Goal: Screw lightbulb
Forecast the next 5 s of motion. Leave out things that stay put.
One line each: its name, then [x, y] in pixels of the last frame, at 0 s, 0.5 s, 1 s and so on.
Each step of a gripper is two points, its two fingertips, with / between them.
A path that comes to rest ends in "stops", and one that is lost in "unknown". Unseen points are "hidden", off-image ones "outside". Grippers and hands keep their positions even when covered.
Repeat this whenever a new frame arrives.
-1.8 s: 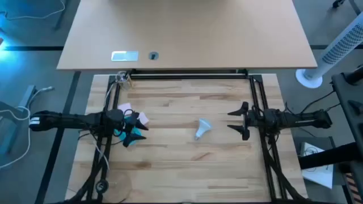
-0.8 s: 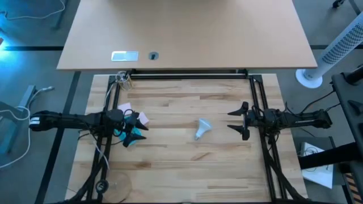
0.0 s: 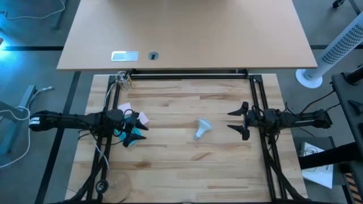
robot's left gripper: [148, 131]/[146, 138] [148, 131]/[146, 138] [148, 130]/[146, 138] [148, 131]/[146, 138] [148, 131]/[146, 138] [148, 130]/[146, 138] [148, 130]/[146, 138] [148, 130]/[146, 138] [149, 130]/[146, 138] [150, 127]/[147, 136] [143, 116]/[137, 125]
robot's right gripper: [227, 126]/[227, 115] [228, 118]/[227, 112] [233, 105]/[230, 101] [213, 121]/[215, 115] [195, 127]/[197, 118] [194, 125]/[197, 117] [193, 130]/[196, 121] [188, 135]/[189, 123] [194, 144]/[194, 132] [192, 144]/[191, 132] [192, 138]/[191, 127]

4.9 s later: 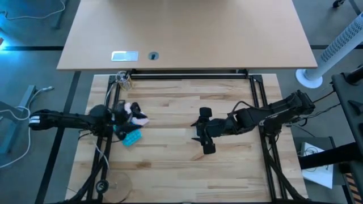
robot's left gripper: [147, 118]/[143, 126] [142, 115]/[136, 124] [150, 115]/[143, 126] [160, 111]/[160, 120] [150, 101]/[155, 108] [126, 125]/[131, 133] [122, 156]/[128, 165] [119, 171]/[125, 180] [120, 175]/[127, 184] [112, 181]/[119, 189] [104, 183]/[111, 192]
robot's right gripper: [192, 139]/[191, 127] [193, 137]/[192, 126] [202, 139]/[201, 126] [198, 145]/[198, 131] [196, 145]/[195, 131] [198, 150]/[198, 135] [200, 159]/[199, 145] [201, 158]/[198, 143] [202, 155]/[199, 140] [202, 150]/[200, 136] [200, 150]/[198, 136]

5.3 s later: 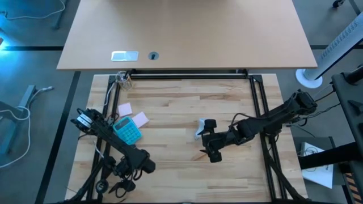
lamp socket on round wooden base: [113, 186] [113, 186] [112, 186] [115, 182] [126, 170] [137, 159] [143, 155] stops
robot's left gripper: [101, 183]/[107, 193] [95, 185]/[101, 196] [93, 187]/[96, 194] [99, 186]/[102, 191] [118, 167]/[122, 171] [129, 153]/[133, 155] [138, 142]/[142, 144] [145, 140]/[152, 142] [139, 132]/[145, 137] [132, 131]/[132, 141] [125, 147]/[122, 157]
robot's right gripper: [200, 150]/[198, 135] [198, 148]/[196, 133] [197, 148]/[195, 133] [195, 144]/[194, 129] [191, 141]/[189, 126] [191, 142]/[190, 127] [193, 147]/[190, 132] [197, 147]/[194, 133] [197, 145]/[196, 131] [189, 137]/[191, 122] [184, 128]/[188, 113]

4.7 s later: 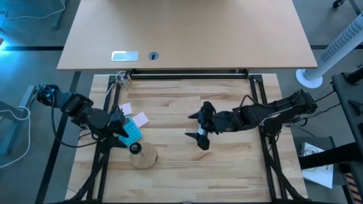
lamp socket on round wooden base: [143, 155] [143, 155] [143, 155] [143, 155] [143, 155] [143, 155] [143, 153] [153, 139] [169, 132] [177, 129] [176, 130]
robot's left gripper: [129, 138]/[127, 147] [134, 147]/[131, 158] [137, 149]/[135, 158] [136, 143]/[135, 153] [137, 143]/[137, 153] [139, 144]/[139, 155] [140, 145]/[140, 150] [155, 132]/[156, 138] [177, 122]/[178, 125] [186, 117]/[187, 119] [184, 122]/[185, 125]
robot's right gripper: [186, 133]/[189, 118] [185, 128]/[190, 113] [187, 125]/[193, 111] [185, 114]/[193, 101] [185, 115]/[193, 102] [171, 127]/[179, 115] [172, 129]/[179, 117] [190, 115]/[200, 105] [198, 119]/[208, 110] [203, 130]/[212, 119] [204, 134]/[213, 123]

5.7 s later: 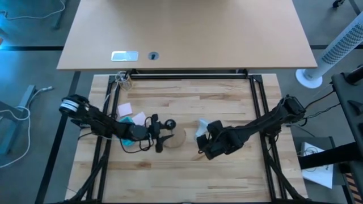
white light bulb: [203, 127] [203, 127] [203, 127] [203, 127] [203, 127] [203, 126] [199, 116] [196, 104] [183, 99] [176, 113] [167, 115]
robot's left gripper: [173, 128]/[174, 135] [162, 127]/[163, 137] [164, 124]/[165, 134] [165, 126]/[167, 136] [165, 130]/[167, 139] [165, 130]/[167, 139] [165, 129]/[166, 138] [160, 130]/[161, 140] [159, 124]/[160, 135] [160, 128]/[160, 140] [161, 129]/[161, 141]
robot's right gripper: [202, 136]/[214, 132] [197, 136]/[209, 137] [196, 132]/[208, 136] [195, 128]/[205, 133] [196, 128]/[204, 133] [197, 129]/[202, 131] [194, 127]/[200, 128] [199, 109]/[204, 106] [182, 107]/[184, 102] [174, 122]/[173, 115] [162, 123]/[161, 117]

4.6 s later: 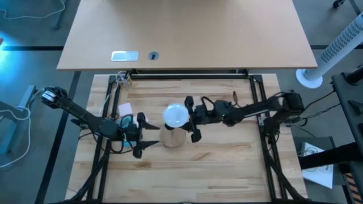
white light bulb: [176, 116] [165, 114] [165, 115] stops
robot's left gripper: [160, 129]/[160, 141] [161, 128]/[161, 139] [161, 119]/[163, 130] [160, 115]/[162, 126] [160, 113]/[162, 124] [160, 113]/[162, 124] [160, 113]/[162, 124] [160, 113]/[162, 124] [160, 113]/[162, 124] [160, 113]/[162, 123] [155, 111]/[158, 122]
robot's right gripper: [172, 124]/[171, 117] [162, 122]/[161, 116] [163, 122]/[162, 116] [164, 123]/[163, 117] [165, 124]/[164, 117] [163, 125]/[162, 117] [165, 128]/[163, 116] [169, 129]/[164, 117] [170, 127]/[164, 116] [169, 127]/[164, 118] [168, 125]/[165, 119]

